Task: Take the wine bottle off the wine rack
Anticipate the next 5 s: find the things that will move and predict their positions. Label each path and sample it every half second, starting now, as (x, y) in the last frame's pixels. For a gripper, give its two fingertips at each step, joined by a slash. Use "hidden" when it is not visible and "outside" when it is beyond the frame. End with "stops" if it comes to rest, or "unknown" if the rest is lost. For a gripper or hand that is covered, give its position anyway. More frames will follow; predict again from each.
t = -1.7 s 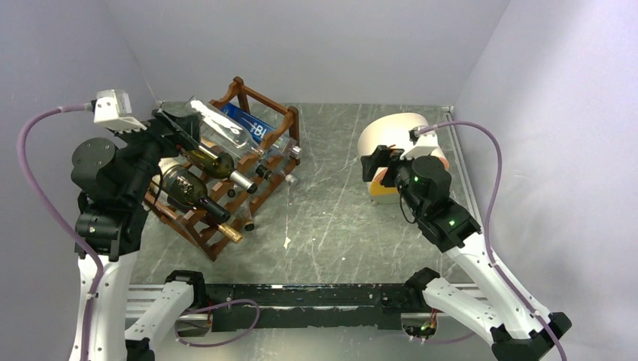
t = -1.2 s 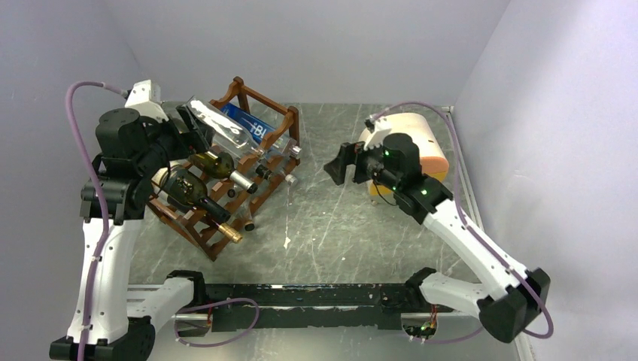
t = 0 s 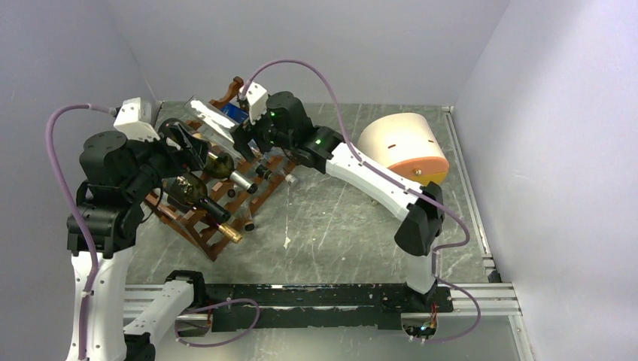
clear glass bottle: (223, 127) (223, 127) (223, 127) (223, 126) (226, 118) (237, 98) (259, 76) (319, 101) (347, 161) (353, 177) (342, 198)
robot's left gripper: (178, 147)/(209, 142) (178, 149)/(209, 145) (178, 152)/(209, 147) (179, 152)/(210, 148) (180, 152)/(210, 147) (181, 153)/(211, 147) (185, 153)/(214, 148) (218, 135)/(240, 137) (298, 139)/(313, 156) (327, 160)/(334, 196) (328, 177)/(330, 208)
robot's right gripper: (234, 147)/(255, 126) (232, 152)/(250, 129) (224, 148)/(241, 124) (226, 146)/(238, 129) (225, 144)/(237, 130) (233, 122)/(244, 117) (261, 91)/(264, 96) (316, 118)/(322, 118) (344, 176)/(358, 173) (349, 191)/(363, 187) (341, 207)/(354, 202)

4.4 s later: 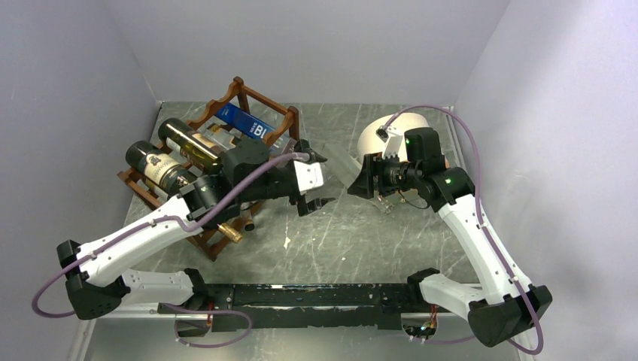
clear glass bottle: (354, 175) (344, 195) (333, 210) (330, 212) (332, 205) (333, 199) (335, 197) (340, 193) (345, 181) (341, 161) (335, 149)
robot's left gripper: (327, 160)/(334, 197) (328, 175)/(330, 207) (325, 195)/(325, 219) (327, 196)/(327, 218) (324, 184)/(330, 204) (336, 184)/(346, 202) (339, 188)/(349, 205) (341, 176)/(356, 206) (310, 151)/(334, 178) (288, 138)/(317, 162) (292, 141)/(319, 164)
robot's right gripper: (349, 190)/(364, 186) (344, 203)/(357, 199) (320, 224)/(332, 217) (322, 225)/(336, 216) (339, 195)/(365, 188) (353, 177)/(378, 173) (350, 172)/(358, 171) (353, 173)/(361, 172) (351, 167)/(361, 166) (342, 134)/(352, 133) (335, 125)/(344, 124)

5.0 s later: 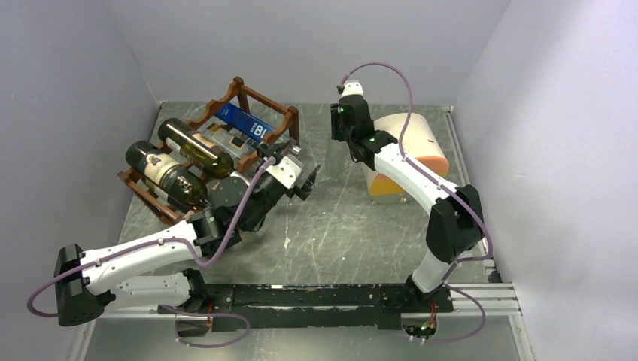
robot's left gripper: (292, 140)/(319, 164) (289, 139)/(317, 162) (281, 135)/(311, 157) (273, 132)/(304, 154) (282, 126)/(313, 149) (237, 115)/(272, 126) (201, 116)/(232, 109) (167, 138)/(195, 114) (182, 153)/(205, 126) (185, 158)/(206, 133) (188, 162)/(207, 140)
robot's right gripper: (335, 125)/(343, 124) (333, 124)/(341, 123) (327, 121)/(347, 118) (346, 144)/(371, 141) (344, 164)/(367, 161) (350, 168)/(375, 164) (353, 169)/(378, 166) (352, 170)/(377, 166) (349, 171)/(374, 167) stops

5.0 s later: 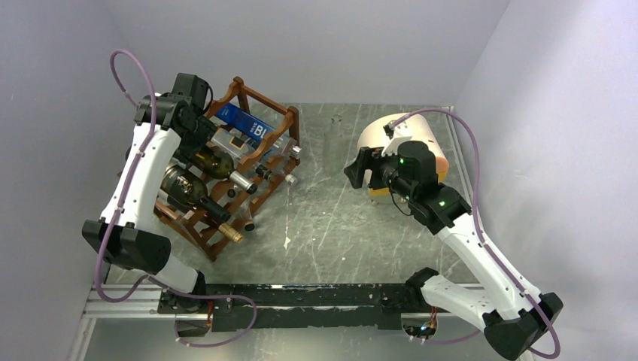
green wine bottle with silver neck: (203, 153) (203, 153) (209, 150) (228, 128) (274, 127) (278, 138) (279, 147) (279, 152) (279, 156) (281, 161) (304, 169)
robot's left gripper: (189, 162)/(207, 140) (190, 161)/(207, 141) (193, 153)/(211, 131) (218, 127)/(236, 108) (275, 119)/(287, 112) (282, 131)/(292, 127) (283, 142)/(293, 135) (283, 148)/(294, 140) (282, 151)/(294, 143) (278, 155)/(292, 148) (260, 139)/(279, 140)
robot's right gripper: (346, 169)/(370, 165) (346, 169)/(370, 165) (346, 169)/(370, 165) (341, 171)/(364, 162) (335, 171)/(357, 155) (311, 211)/(314, 176) (286, 202)/(272, 182) (272, 197)/(255, 189) (260, 196)/(252, 192) (260, 200)/(255, 197) (280, 195)/(280, 187)

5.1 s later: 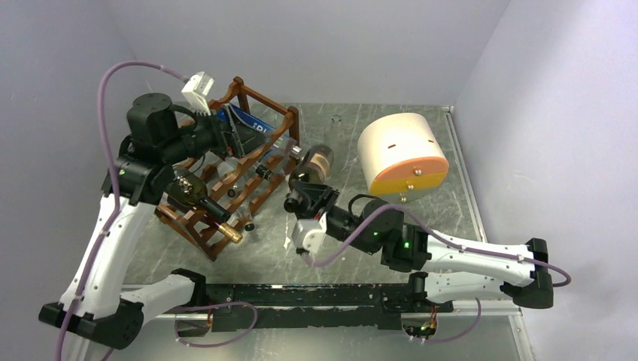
green wine bottle with silver neck: (310, 172) (336, 180) (339, 172) stops
robot's left gripper: (250, 134)/(270, 138) (242, 141)/(264, 147) (241, 149)/(263, 155) (239, 151)/(261, 158) (240, 153)/(262, 160) (241, 153)/(262, 159) (237, 151)/(260, 154) (182, 157)/(212, 143) (150, 189)/(182, 167) (160, 188)/(189, 165) (160, 194)/(185, 170)
robot's right gripper: (287, 192)/(290, 182) (328, 158)/(337, 153) (333, 147)/(342, 144) (336, 141)/(345, 138) (338, 142)/(347, 140) (338, 143)/(351, 141) (338, 136)/(367, 130) (340, 155)/(370, 142) (340, 164)/(369, 148) (344, 167)/(373, 151) (344, 171)/(373, 155)

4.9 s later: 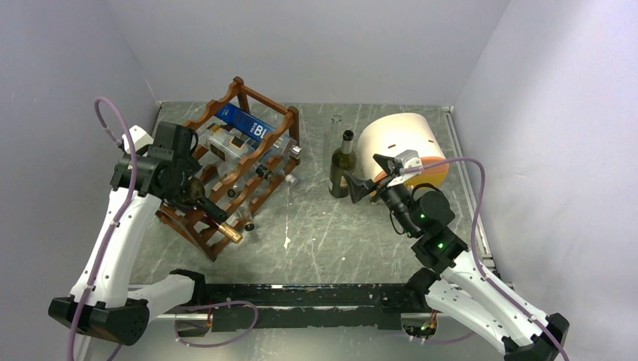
dark wine bottle with black neck: (173, 179) (172, 179) (178, 162) (223, 143) (230, 147) (232, 154) (233, 156) (236, 158) (263, 169) (305, 202) (339, 219)
robot's left gripper: (160, 195)/(186, 171) (162, 190)/(183, 170) (168, 167)/(192, 151) (221, 143)/(242, 141) (229, 147)/(248, 147) (231, 153)/(250, 152) (232, 156)/(251, 155) (229, 154)/(252, 154) (208, 140)/(234, 144) (199, 139)/(227, 144) (202, 143)/(230, 147)
robot's right gripper: (344, 170)/(373, 154) (344, 172)/(372, 156) (339, 175)/(367, 157) (300, 202)/(310, 164) (242, 228)/(226, 209) (216, 210)/(201, 202) (207, 204)/(202, 201) (208, 203)/(204, 200) (233, 205)/(232, 199) (284, 208)/(288, 197) (320, 201)/(326, 193)

